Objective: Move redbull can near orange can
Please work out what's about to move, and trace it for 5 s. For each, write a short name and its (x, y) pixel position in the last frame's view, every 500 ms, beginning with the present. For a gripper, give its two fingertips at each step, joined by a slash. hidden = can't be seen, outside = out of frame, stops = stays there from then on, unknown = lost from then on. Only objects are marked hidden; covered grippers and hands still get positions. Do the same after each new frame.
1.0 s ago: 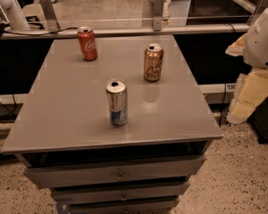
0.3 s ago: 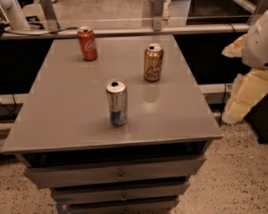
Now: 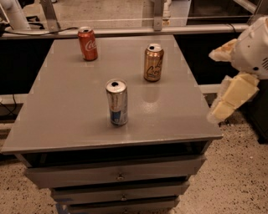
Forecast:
silver and blue Red Bull can: (118, 102) (118, 102) (118, 102) (118, 102) (118, 102) (118, 103) (121, 103) (146, 85) (154, 79) (161, 71) (166, 64)
robot gripper with yellow fingers: (211, 119)/(211, 55) (180, 119)/(183, 61) (151, 122)/(156, 69) (133, 130)/(141, 78) (116, 132)/(126, 81) (108, 122)/(118, 85) (113, 110)/(119, 91) (137, 91)/(144, 72) (144, 85)/(152, 66) (152, 75)/(159, 58) (158, 67)/(165, 53)

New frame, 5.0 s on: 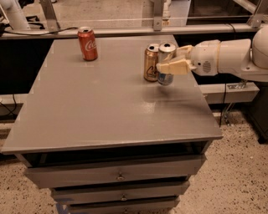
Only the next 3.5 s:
silver and blue Red Bull can: (166, 64) (169, 63) (172, 62) (173, 63) stops
robot gripper with yellow fingers: (158, 67)/(165, 53) (162, 66)/(169, 53) (166, 65)/(173, 53) (166, 66)/(173, 54) (167, 68)/(174, 56) (170, 76)/(192, 53) (190, 77)/(216, 49) (206, 77)/(232, 46)

